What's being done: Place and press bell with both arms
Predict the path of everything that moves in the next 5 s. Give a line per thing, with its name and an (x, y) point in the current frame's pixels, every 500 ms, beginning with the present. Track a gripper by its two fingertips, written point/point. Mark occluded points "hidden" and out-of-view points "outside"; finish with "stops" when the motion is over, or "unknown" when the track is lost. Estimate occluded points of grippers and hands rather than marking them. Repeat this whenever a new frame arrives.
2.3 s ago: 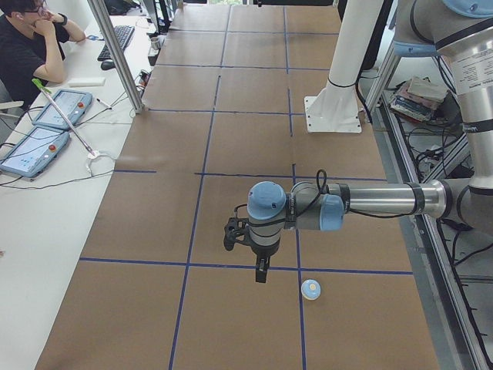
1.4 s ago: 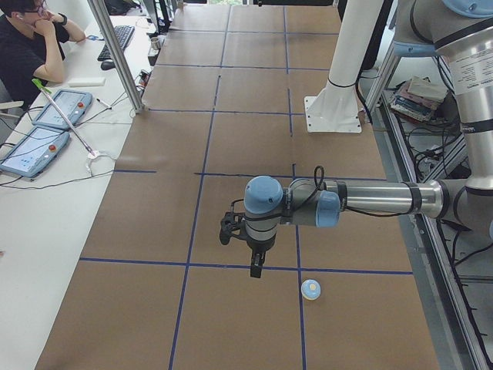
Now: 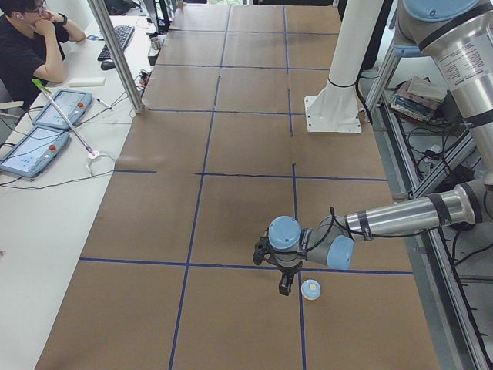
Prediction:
small blue bell: (310, 289) (310, 289) (310, 289) (310, 289) (295, 260) (276, 226) (259, 184) (244, 140) (232, 116) (222, 112) (213, 107)
robot's left gripper: (289, 290)/(297, 266) (302, 294)/(309, 271) (308, 299)/(315, 276) (310, 300)/(317, 280) (297, 276)/(302, 261) (271, 221)/(273, 207) (252, 171)/(252, 158) (243, 130)/(242, 120) (226, 110)/(224, 101) (217, 108)/(216, 100) (216, 111)/(215, 103)

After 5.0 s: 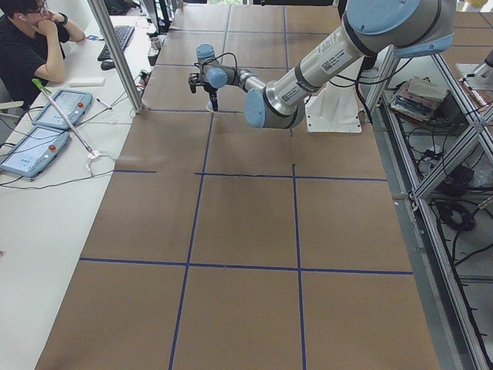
robot's left gripper: (216, 112)/(215, 104) (216, 114)/(214, 103) (211, 105)/(209, 92) (215, 129)/(218, 114) (220, 175)/(228, 158) (224, 243)/(233, 219) (239, 271)/(244, 242) stops
robot's right gripper: (262, 9)/(260, 2) (262, 8)/(260, 2) (261, 8)/(258, 1) (254, 8)/(252, 2) (243, 21)/(239, 15) (235, 41)/(232, 35) (229, 60)/(227, 52) (218, 89)/(219, 85) (212, 102)/(212, 102) (209, 106)/(209, 106) (210, 108)/(210, 108)

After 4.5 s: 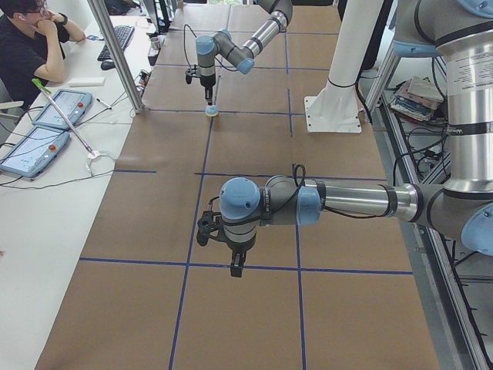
robot's left gripper: (238, 270)/(244, 241) (239, 271)/(244, 242) (239, 271)/(244, 242) (241, 274)/(246, 245) (243, 275)/(247, 246) (245, 278)/(249, 249) (247, 280)/(251, 251) (259, 283)/(262, 254) stops
robot's right gripper: (209, 106)/(209, 106) (210, 108)/(210, 108) (205, 104)/(205, 104) (201, 94)/(201, 90) (208, 61)/(206, 53) (227, 33)/(223, 25) (248, 12)/(246, 6) (258, 10)/(257, 4) stops

